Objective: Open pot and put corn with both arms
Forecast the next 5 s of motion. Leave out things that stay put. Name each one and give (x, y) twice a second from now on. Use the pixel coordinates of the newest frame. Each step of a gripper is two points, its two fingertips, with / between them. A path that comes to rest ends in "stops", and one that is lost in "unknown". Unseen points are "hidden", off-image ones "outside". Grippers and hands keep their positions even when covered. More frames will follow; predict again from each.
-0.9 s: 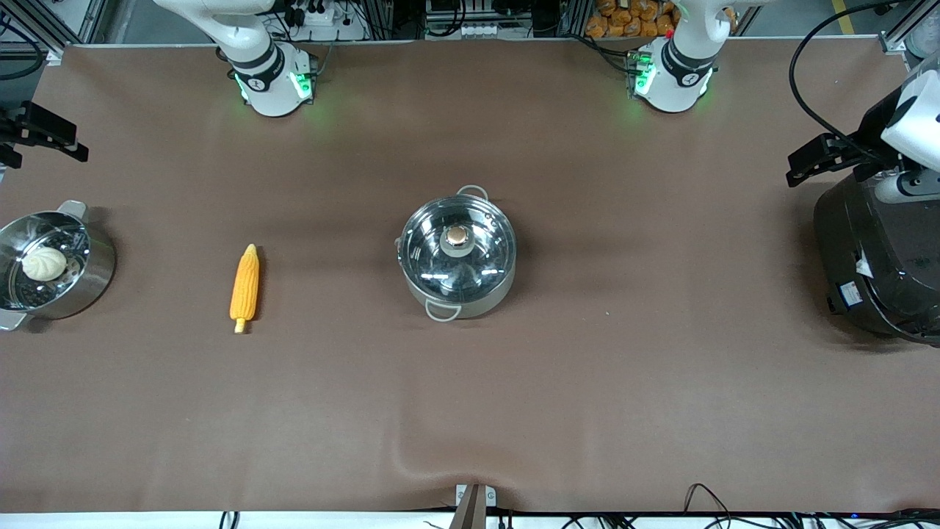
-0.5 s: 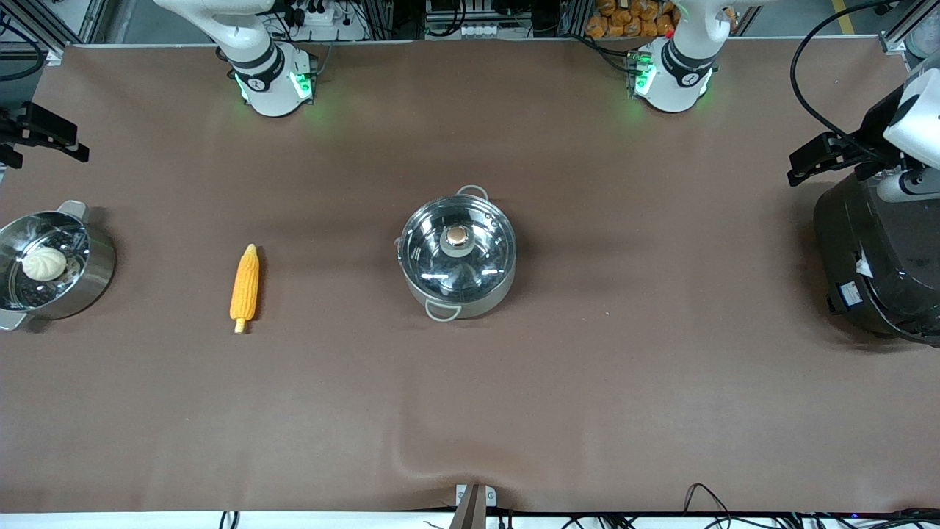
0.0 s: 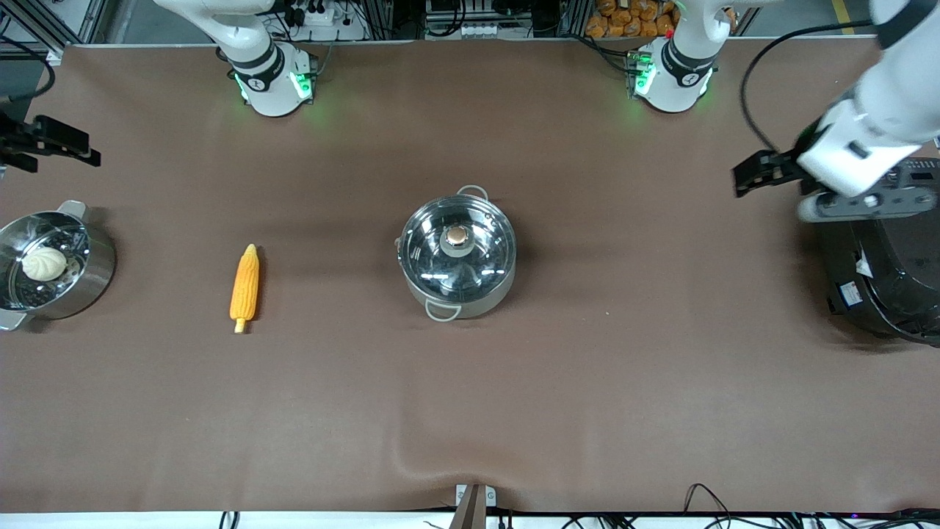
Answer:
glass pot lid with knob: (457, 247) (457, 247) (457, 247) (457, 247) (457, 247) (457, 247) (457, 247) (460, 246) (485, 242) (599, 267) (678, 284)
robot's left gripper: (739, 193)/(799, 189) (575, 218)/(628, 208) (459, 235)/(504, 220) (445, 231)/(484, 219) (440, 233)/(477, 222) (440, 241)/(476, 231) (443, 242)/(474, 234) (444, 242)/(466, 237) (471, 231)/(495, 224) (598, 264)/(625, 255) (679, 289)/(704, 282)
robot's right gripper: (41, 166)/(98, 161) (89, 204)/(137, 201) (130, 252)/(172, 251) (177, 288)/(218, 284) (196, 296)/(235, 293) (211, 296)/(248, 292) (226, 296)/(262, 295) (222, 292)/(259, 292) (229, 292)/(254, 292) (237, 293)/(252, 293) (243, 294)/(259, 294)

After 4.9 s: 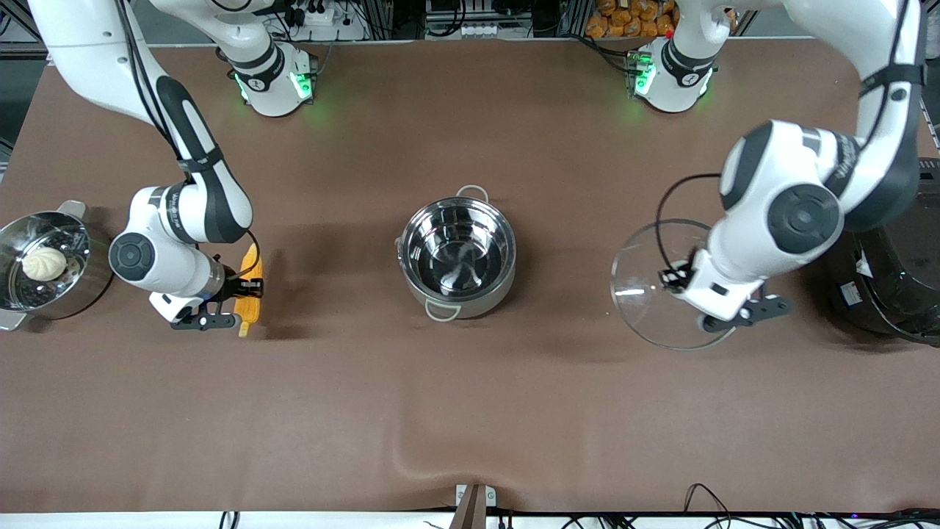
yellow corn cob: (250, 289) (289, 281) (395, 256) (417, 254) (438, 252) (454, 251) stops
glass pot lid with knob: (679, 284) (673, 288) (665, 285) (663, 284) stops
robot's left gripper: (672, 285)/(698, 278) (667, 288)/(689, 282) (660, 284)/(680, 278) (654, 280)/(673, 275) (652, 280)/(674, 274) (656, 283)/(694, 273) (721, 277)/(767, 260) (762, 241)/(818, 224) (777, 208)/(837, 195) (766, 188)/(826, 180) (752, 177)/(813, 172)
robot's right gripper: (242, 294)/(257, 293) (283, 287)/(300, 288) (385, 259)/(402, 257) (424, 251)/(441, 248) (436, 257)/(453, 254) (434, 256)/(463, 250) (427, 254)/(469, 248) (347, 277)/(393, 274) (217, 290)/(265, 286) (172, 263)/(221, 258) (96, 206)/(151, 201)

